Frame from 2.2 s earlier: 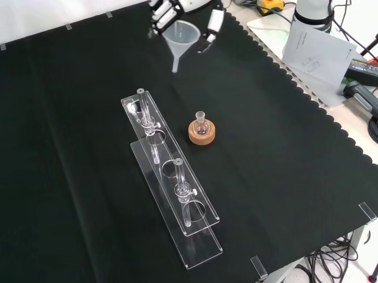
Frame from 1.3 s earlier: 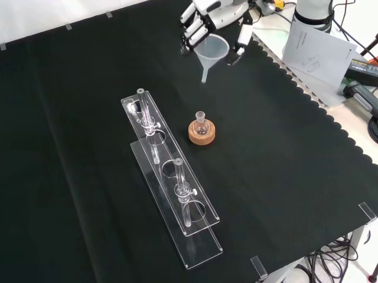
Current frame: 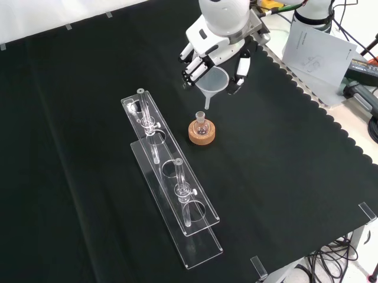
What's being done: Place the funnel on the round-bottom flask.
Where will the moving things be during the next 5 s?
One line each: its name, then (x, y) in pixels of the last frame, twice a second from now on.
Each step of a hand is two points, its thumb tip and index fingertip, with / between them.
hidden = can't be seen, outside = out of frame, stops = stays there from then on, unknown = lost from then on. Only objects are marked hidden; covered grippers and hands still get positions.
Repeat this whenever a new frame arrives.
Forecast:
translucent plastic funnel: (211, 84) (206, 73) (206, 71) (206, 87) (207, 91) (207, 94) (207, 94) (205, 92) (203, 91) (203, 93) (204, 97)
white five-fingered robot hand: (230, 92)/(188, 85) (225, 81)/(182, 71) (226, 80)/(182, 69) (224, 95)/(183, 88) (225, 99)/(183, 93) (226, 102)/(184, 96) (225, 102)/(184, 96) (223, 100)/(182, 94) (221, 99)/(180, 91) (221, 101)/(180, 94) (221, 105)/(181, 98)

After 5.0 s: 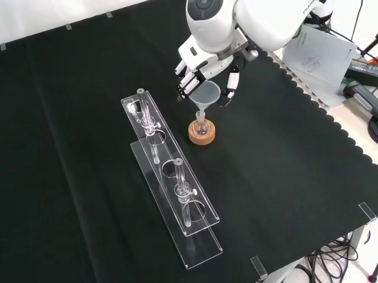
white five-fingered robot hand: (221, 105)/(181, 98) (222, 106)/(181, 100) (222, 107)/(182, 102) (223, 108)/(182, 102) (222, 108)/(181, 102) (221, 108)/(181, 103) (220, 109)/(180, 104) (221, 111)/(180, 106) (224, 112)/(179, 107) (231, 111)/(179, 104) (236, 108)/(179, 101)

